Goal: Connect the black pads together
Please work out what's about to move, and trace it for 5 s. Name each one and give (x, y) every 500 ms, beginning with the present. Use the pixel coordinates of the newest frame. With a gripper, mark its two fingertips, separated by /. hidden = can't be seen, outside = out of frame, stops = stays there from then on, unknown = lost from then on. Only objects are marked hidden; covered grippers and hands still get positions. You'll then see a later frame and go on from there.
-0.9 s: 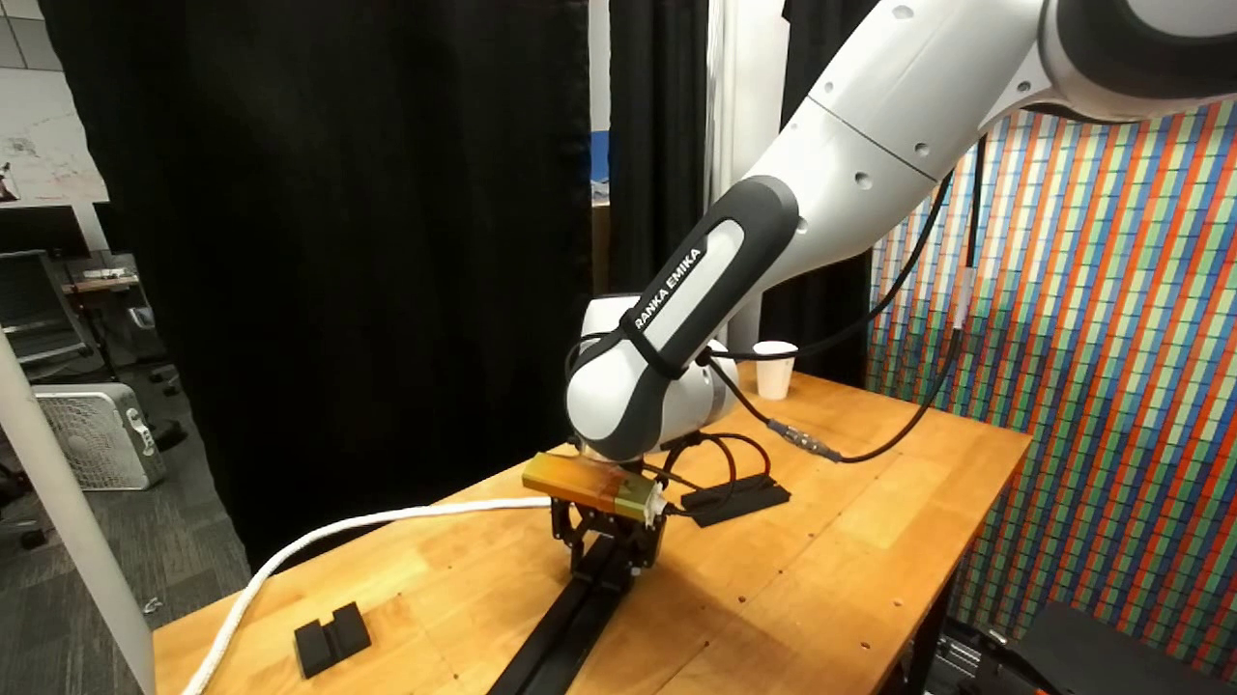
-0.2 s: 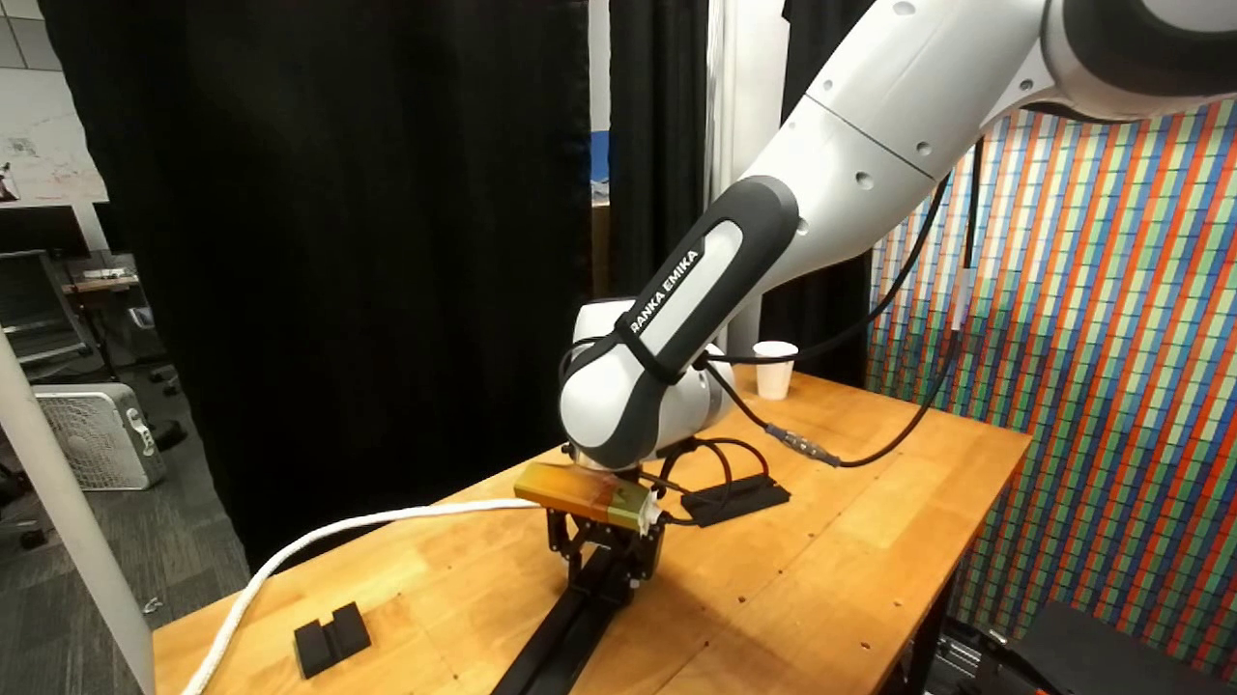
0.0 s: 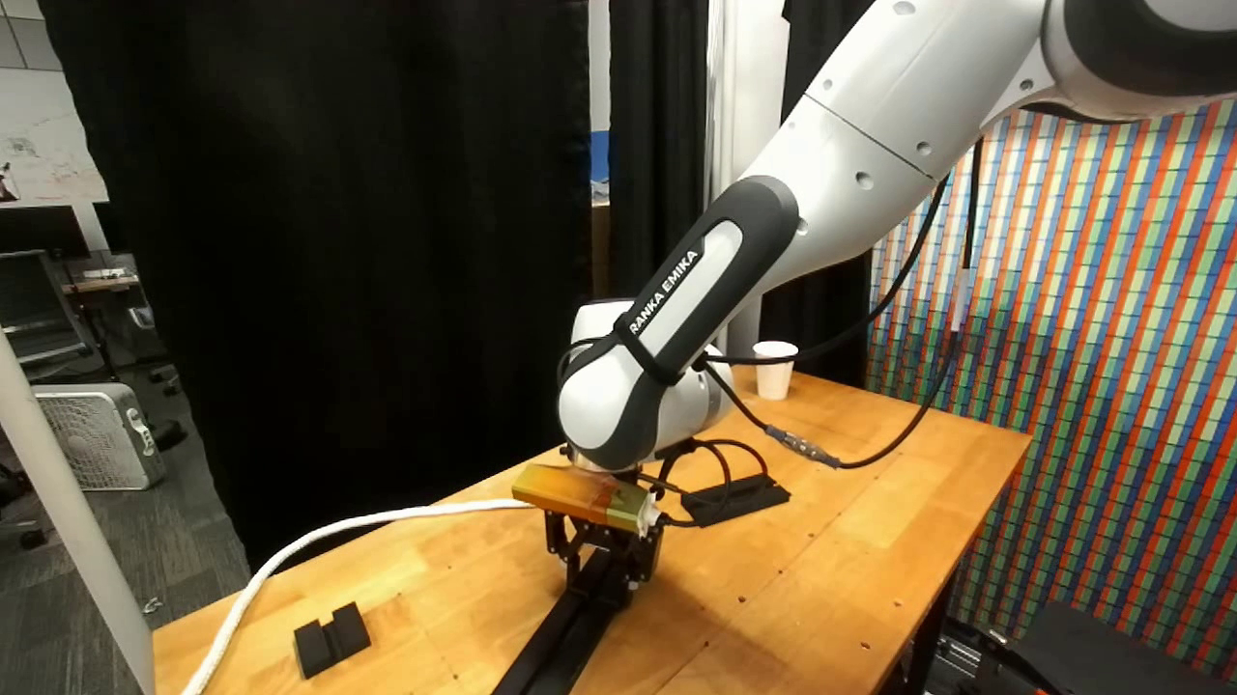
long black grooved pad: (560, 637) (560, 640) (551, 649) (542, 656) (533, 663) (525, 668) (522, 666) stops
gripper: (625, 601)/(577, 586) (622, 605)/(574, 590) (612, 616)/(564, 600) (602, 625)/(553, 607) (598, 627)/(548, 609) (588, 626)/(538, 609) (582, 624)/(533, 607) (580, 623)/(531, 606) (578, 619)/(528, 603) stops

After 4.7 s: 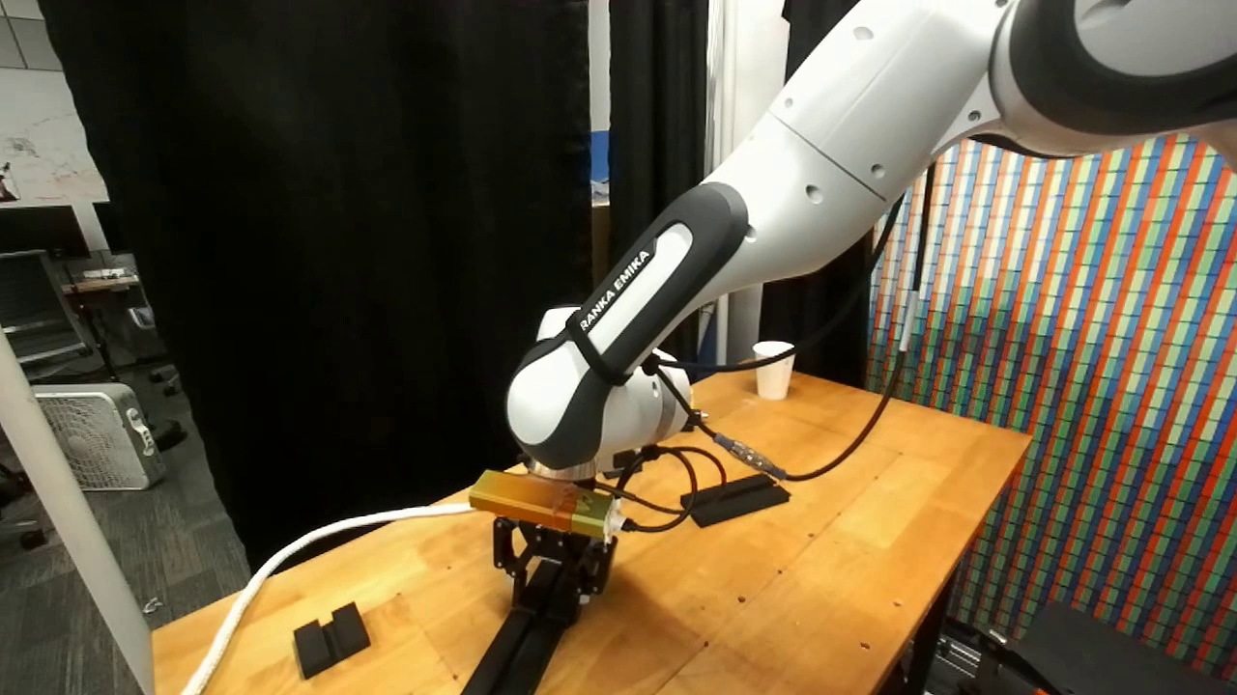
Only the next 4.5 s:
long black grooved pad: (514, 662) (513, 662) (512, 662) (502, 666) (493, 670) (493, 668) (489, 671) (481, 676) stops
gripper: (574, 617)/(523, 604) (571, 617)/(520, 604) (570, 617)/(519, 605) (561, 620)/(510, 608) (548, 624)/(497, 612) (549, 623)/(498, 613) (546, 623)/(495, 614) (532, 630)/(479, 621) stops

